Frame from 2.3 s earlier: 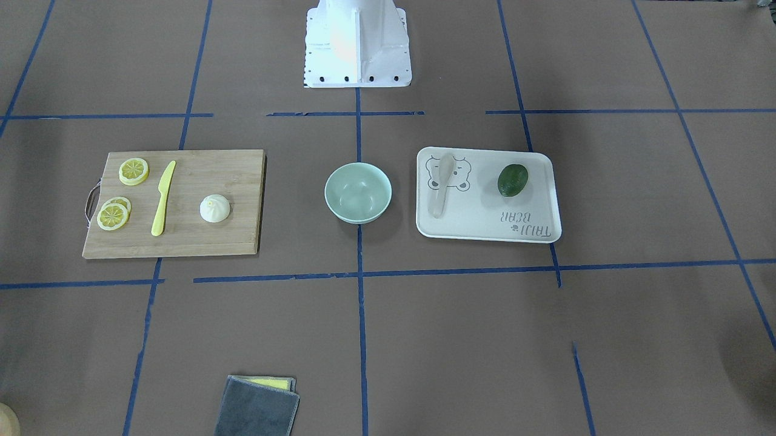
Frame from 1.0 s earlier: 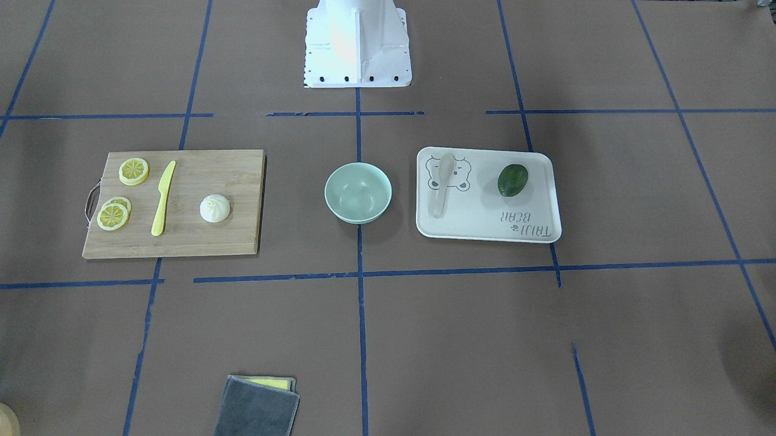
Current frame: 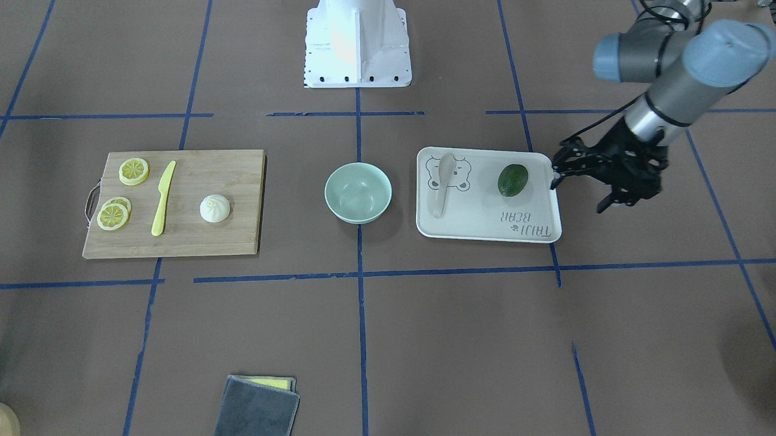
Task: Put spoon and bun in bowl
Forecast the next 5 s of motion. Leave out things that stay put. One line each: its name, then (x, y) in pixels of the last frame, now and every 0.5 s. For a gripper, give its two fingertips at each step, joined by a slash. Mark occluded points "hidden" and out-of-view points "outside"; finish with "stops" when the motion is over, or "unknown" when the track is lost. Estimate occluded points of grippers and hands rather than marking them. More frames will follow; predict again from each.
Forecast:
white spoon: (443, 183) (443, 183) (443, 183) (443, 183) (443, 183) (443, 181) (427, 185) (392, 195) (356, 205) stops
robot's left gripper: (600, 208)/(557, 186) (482, 201)/(444, 184) (464, 198)/(428, 184) (461, 202)/(432, 192) (454, 200)/(434, 193) (445, 198)/(443, 197) (440, 192)/(437, 191) (385, 197)/(382, 196) (359, 211)/(355, 209) (387, 223)/(352, 213) (438, 229)/(401, 215)
robot's right gripper: outside outside outside outside outside outside outside outside outside outside (68, 158)/(19, 166)

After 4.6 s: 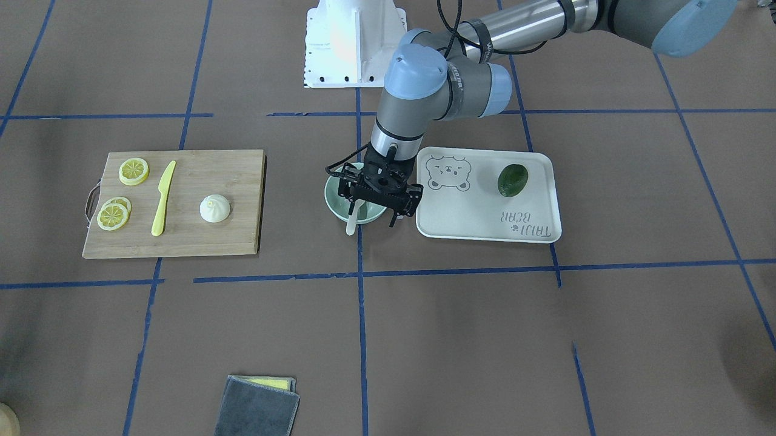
white round bun: (215, 208) (215, 208) (215, 208) (215, 208) (215, 208) (215, 208) (215, 208) (220, 206) (271, 196) (315, 188) (330, 189)
robot's left gripper: (391, 224)/(354, 213) (446, 230)/(409, 216) (514, 232)/(475, 216) (521, 232)/(481, 215) (521, 232)/(481, 215) (522, 232)/(481, 215) (522, 232)/(482, 215) (523, 231)/(481, 213) (528, 224)/(486, 205) (539, 212)/(496, 194) (539, 212)/(497, 194)
robot's right gripper: outside (84, 160)/(36, 168) (204, 181)/(161, 183) (232, 201)/(190, 203) (232, 208)/(191, 208) (229, 207)/(190, 208) (221, 209)/(203, 209) (220, 204)/(211, 204) (254, 191)/(244, 191) (328, 183)/(316, 182) (355, 179)/(340, 177)

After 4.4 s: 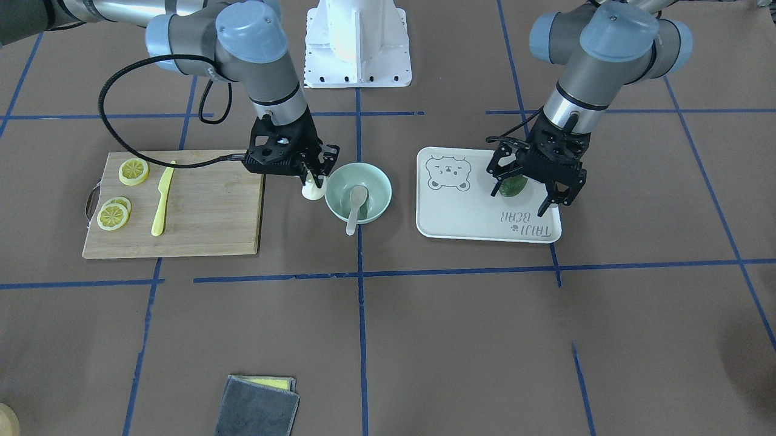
white round bun: (313, 188) (328, 189) (343, 190) (354, 191) stops
robot's left gripper: (538, 213)/(496, 195) (539, 212)/(497, 194) (539, 212)/(497, 194) (583, 216)/(539, 198) (745, 218)/(690, 198) outside outside outside outside outside outside
robot's right gripper: (318, 185)/(307, 184) (353, 179)/(338, 177) (362, 177)/(338, 175) (338, 170)/(295, 166) (189, 177)/(141, 178) (23, 175)/outside outside outside stops

